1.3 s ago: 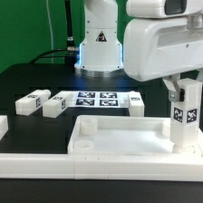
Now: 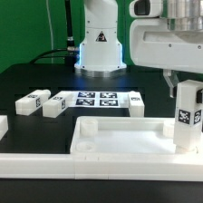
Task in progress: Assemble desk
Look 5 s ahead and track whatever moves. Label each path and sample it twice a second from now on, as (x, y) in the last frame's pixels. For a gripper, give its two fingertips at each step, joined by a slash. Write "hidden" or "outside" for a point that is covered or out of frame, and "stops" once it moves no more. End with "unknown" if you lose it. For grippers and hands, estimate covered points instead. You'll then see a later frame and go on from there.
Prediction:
gripper: (182, 98)/(200, 101) (172, 97)/outside (173, 100)/outside (173, 104)/outside (178, 104)/outside (185, 102)/(197, 99) (181, 102)/(198, 99) (179, 102)/(200, 102) (181, 101)/(199, 104) (174, 99)/outside (174, 100)/outside

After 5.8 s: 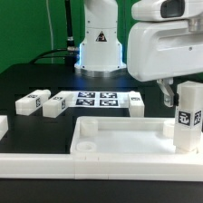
gripper: (177, 105)/outside (179, 106)/outside (186, 104)/(199, 99) (183, 103)/(200, 100) (180, 103)/(200, 103) (180, 101)/(199, 104) (177, 101)/(201, 104) (170, 100)/outside (172, 103)/outside (174, 107)/outside (180, 106)/(197, 100)

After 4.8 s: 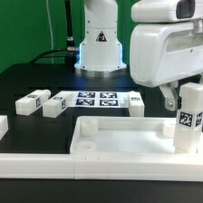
white desk leg: (190, 119) (188, 119) (186, 120) (187, 120) (188, 120) (188, 120) (190, 121) stops
gripper: (175, 108)/(201, 98) (182, 105)/(195, 101) (180, 105)/(197, 102) (178, 104)/(199, 104) (180, 103)/(199, 105) (180, 103)/(198, 106) (176, 100)/outside (175, 104)/outside (177, 107)/outside (180, 108)/outside (188, 106)/(201, 102)

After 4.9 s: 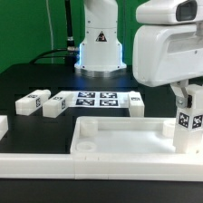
gripper: (188, 106)/(201, 102) (183, 105)/(201, 103) (179, 105)/(200, 105) (182, 103)/(199, 106) (176, 101)/outside (168, 104)/outside (171, 106)/outside (175, 107)/outside (182, 107)/outside (183, 106)/(200, 103) (180, 105)/(200, 104)

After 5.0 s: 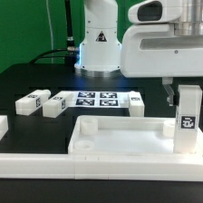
white desk leg: (188, 121) (179, 121) (166, 120) (167, 118) (170, 116) stops
white desk top: (138, 141) (130, 137) (124, 132) (122, 133) (121, 134) stops
gripper: (180, 105)/(200, 104) (173, 103)/(192, 106) (159, 102)/(177, 107) (151, 97)/(185, 106) (146, 70)/(186, 75) (144, 72)/(183, 76) (139, 76)/(176, 79) (135, 79)/(172, 81) (122, 95)/(155, 97) (118, 94)/(151, 95) (111, 93)/(142, 95)

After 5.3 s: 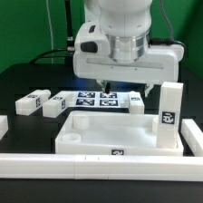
white desk leg: (170, 116) (170, 116) (170, 116) (170, 116) (170, 116) (170, 116) (170, 116) (172, 116) (176, 117) (178, 116) (178, 116)
white desk top: (121, 134) (121, 134) (121, 134) (121, 134) (121, 134) (121, 134) (121, 134) (122, 135) (124, 137) stops
gripper: (110, 93)/(141, 95) (119, 96)/(149, 97) (118, 95)/(147, 97) (113, 95)/(142, 98) (115, 96)/(144, 99) (119, 97)/(148, 100) (122, 102)/(151, 102) (122, 103)/(150, 103) (120, 105)/(149, 105) (125, 106)/(143, 106) (127, 104)/(139, 104)

